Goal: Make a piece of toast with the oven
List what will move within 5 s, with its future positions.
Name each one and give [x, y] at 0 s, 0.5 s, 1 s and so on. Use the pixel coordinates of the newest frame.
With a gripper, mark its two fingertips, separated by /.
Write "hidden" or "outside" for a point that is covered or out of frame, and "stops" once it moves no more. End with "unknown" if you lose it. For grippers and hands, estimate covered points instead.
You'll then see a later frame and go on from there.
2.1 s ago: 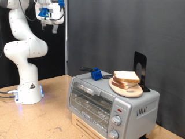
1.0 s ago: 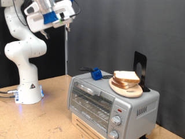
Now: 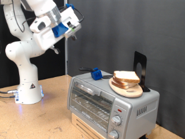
glass toaster oven door: [90, 104] [90, 104] [90, 104] [90, 104] [90, 104] [90, 104] [90, 104] [89, 105] [86, 107] [83, 110] [80, 113]
gripper: [60, 51]/[72, 42] [63, 57]/[76, 48] [64, 59]/[75, 49] [67, 73]/[78, 64] [69, 82]/[81, 73] [68, 88]/[81, 79] [68, 92]/[80, 84] [66, 94]/[79, 85] [58, 98]/[72, 90] [50, 104]/[65, 96] [45, 108]/[59, 101]

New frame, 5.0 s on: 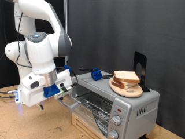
glass toaster oven door: [80, 113] [77, 119] [74, 125] [71, 130] stops
gripper: [45, 108]/[59, 101] [36, 119]/[52, 113] [29, 133]/[45, 126] outside/[44, 133] outside/[43, 131] [21, 135]/[36, 128] [18, 131]/[34, 123] [28, 115]/[41, 103] [32, 95]/[43, 82] [39, 85]/[49, 70] [55, 70]/[60, 59]

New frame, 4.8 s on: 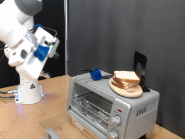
gripper: [50, 74]/[56, 60] [57, 67]/[61, 58] [75, 52]/[73, 45] [90, 42]/[84, 40] [96, 34]/[91, 31] [97, 39]/[91, 36] [95, 51]/[90, 48] [94, 59]/[90, 56] [95, 66]/[90, 62] [96, 70]/[91, 66] [97, 73]/[92, 69]

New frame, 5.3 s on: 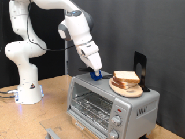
gripper: [96, 74]/[91, 70] [97, 76]/[92, 71] [98, 77]/[93, 73] [98, 77]/[93, 73] [99, 76]/[94, 71] [98, 74]/[94, 69] [97, 75]/[93, 69] [96, 76]/[92, 70] [96, 76]/[92, 70] [98, 76]/[93, 71] [98, 77]/[93, 72]

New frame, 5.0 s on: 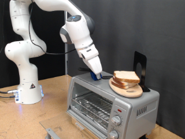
spatula with blue grip block: [97, 74] [96, 74] [97, 72] [97, 64] [96, 59] [86, 61] [72, 64] [68, 65] [73, 66] [79, 66] [85, 68]
gripper: [98, 77]/[93, 72] [97, 77]/[94, 73] [96, 76]/[95, 74] [97, 66]/[95, 64] [97, 62]/[96, 60] [82, 63]/[82, 60] [64, 67]/[65, 65] [61, 68]/[62, 66] [68, 67]/[70, 64] [75, 67]/[76, 64] [80, 71]/[81, 68]

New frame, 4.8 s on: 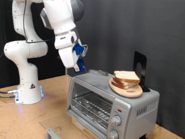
spatula with blue grip block: [83, 67] [87, 71] [88, 72] [89, 71] [89, 72] [88, 72] [88, 72] [88, 72] [89, 72] [91, 72] [92, 72]
gripper: [78, 69]/[79, 66] [82, 73]/[83, 71] [84, 75]/[85, 72] [85, 74]/[86, 71] [84, 74]/[85, 71] [83, 76]/[84, 73] [82, 74]/[83, 71] [81, 75]/[82, 72] [84, 75]/[85, 72] [86, 75]/[87, 73] [88, 75]/[89, 72]

